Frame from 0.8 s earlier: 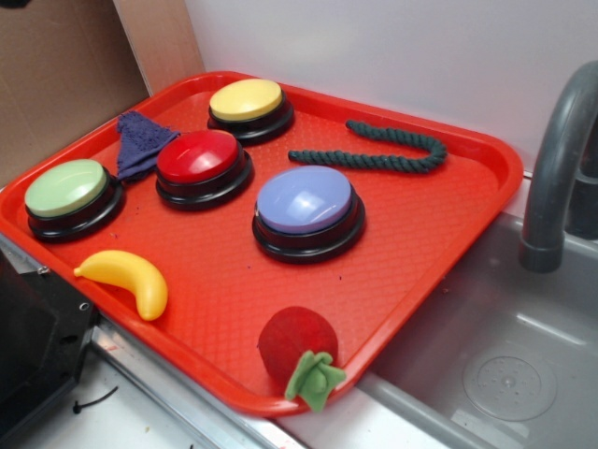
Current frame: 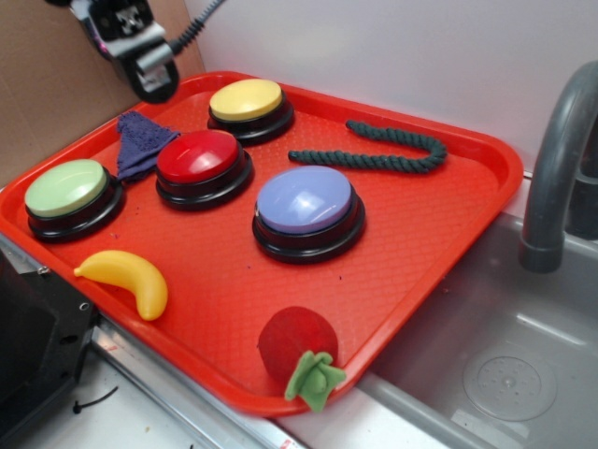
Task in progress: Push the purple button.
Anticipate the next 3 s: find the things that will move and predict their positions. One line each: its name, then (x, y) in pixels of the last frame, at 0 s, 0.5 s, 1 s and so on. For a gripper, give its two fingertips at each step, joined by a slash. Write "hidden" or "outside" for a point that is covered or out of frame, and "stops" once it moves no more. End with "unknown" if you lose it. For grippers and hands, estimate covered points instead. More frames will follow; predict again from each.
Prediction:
robot's right gripper: (124, 63)/(156, 93) (146, 76)/(176, 109) (245, 150)/(278, 188) (338, 179)/(373, 219) (342, 144)/(378, 185) (336, 147)/(372, 193) (311, 138)/(345, 183)

